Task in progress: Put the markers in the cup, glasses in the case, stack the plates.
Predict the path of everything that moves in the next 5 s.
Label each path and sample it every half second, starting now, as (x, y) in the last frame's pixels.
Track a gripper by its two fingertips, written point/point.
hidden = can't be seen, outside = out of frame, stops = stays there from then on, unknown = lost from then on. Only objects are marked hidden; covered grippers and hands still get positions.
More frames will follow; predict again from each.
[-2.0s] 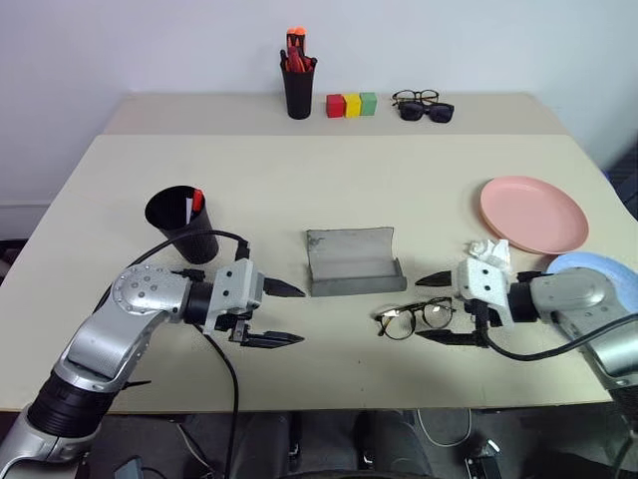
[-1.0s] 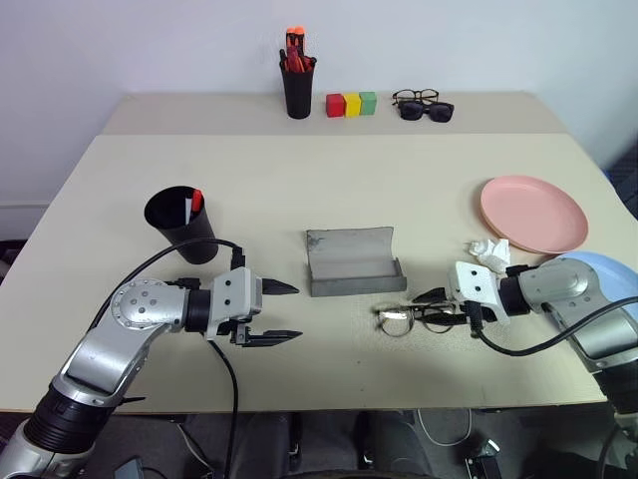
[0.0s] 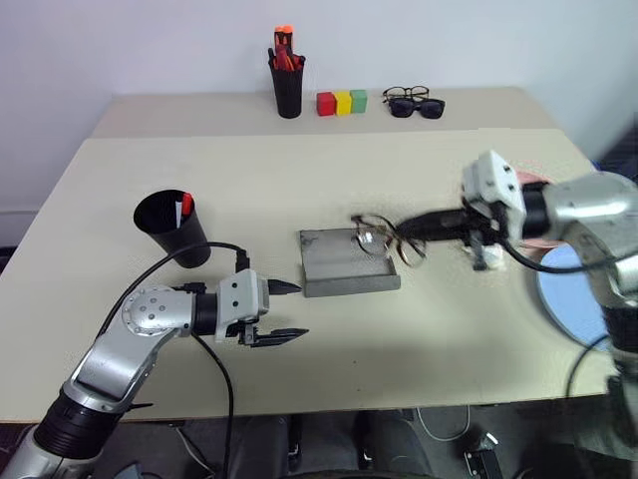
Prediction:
round dark-framed eyeglasses: (389, 238) (352, 244) (352, 268) (350, 267) (350, 267) (350, 267) (352, 260) (354, 253) (357, 250) stops
gray glasses case: (348, 263) (348, 263) (348, 263) (348, 263) (348, 263) (348, 263) (352, 258) (357, 253) (357, 251) (355, 249) (354, 246)
left gripper: (302, 289)/(309, 330) (292, 288)/(301, 327) (290, 278)/(300, 316) (294, 256)/(305, 293) (315, 242)/(325, 265) (330, 258)/(332, 268) (332, 257)/(333, 266) (334, 256)/(335, 263) (336, 255)/(336, 263) (337, 248)/(336, 257) (339, 242)/(335, 251)
right gripper: (395, 228)/(397, 234) (353, 236)/(354, 241) (362, 247)/(359, 261) (389, 214)/(376, 249) (397, 228)/(379, 261) (408, 239)/(387, 270) (422, 253)/(401, 286) (437, 266)/(416, 301) (437, 265)/(416, 300) (434, 264)/(413, 298) (431, 262)/(410, 296)

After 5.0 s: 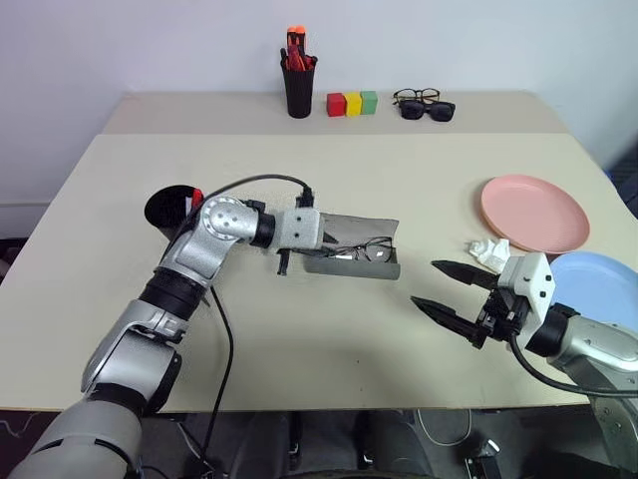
gray glasses case: (354, 246) (354, 246) (354, 246) (352, 255) stops
blue plate: (604, 304) (604, 304) (604, 304) (604, 304) (604, 304) (604, 304) (611, 272) (620, 232) (589, 207) (555, 207) (535, 207)
left gripper: (339, 242)/(335, 251) (374, 183)/(376, 193) (361, 195)/(359, 200) (362, 232)/(359, 237) (376, 249)/(372, 269) (397, 265)/(392, 301) (397, 263)/(389, 315) (399, 254)/(395, 307) (394, 249)/(395, 301) (383, 247)/(389, 296) (374, 246)/(383, 293)
right gripper: (431, 262)/(410, 296) (437, 269)/(418, 304) (441, 273)/(419, 307) (443, 274)/(420, 306) (498, 282)/(468, 304) (565, 303)/(527, 313) (576, 281)/(547, 289) (580, 243)/(562, 251) (553, 223)/(537, 230) (537, 239)/(511, 247) (516, 249)/(489, 258)

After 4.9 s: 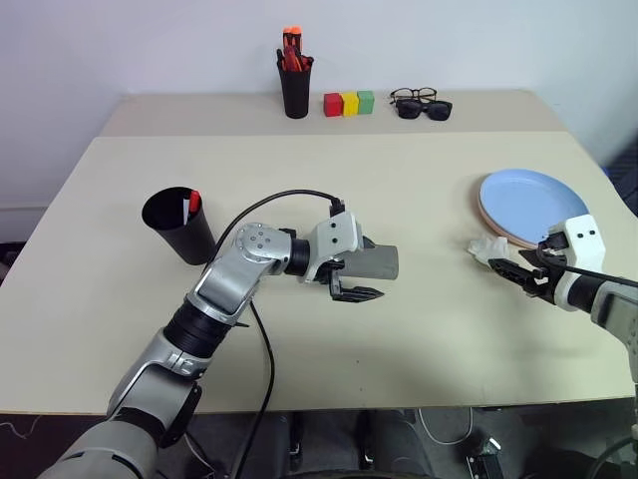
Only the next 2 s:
crumpled white tissue: (489, 252) (494, 238) (542, 183) (515, 213) (511, 212)
left gripper: (376, 246)/(384, 293) (368, 242)/(378, 289) (362, 242)/(374, 288) (335, 219)/(360, 263) (258, 214)/(292, 252)
right gripper: (518, 251)/(487, 260) (506, 240)/(493, 247) (541, 191)/(532, 198) (551, 186)/(515, 199) (533, 303)/(503, 324)

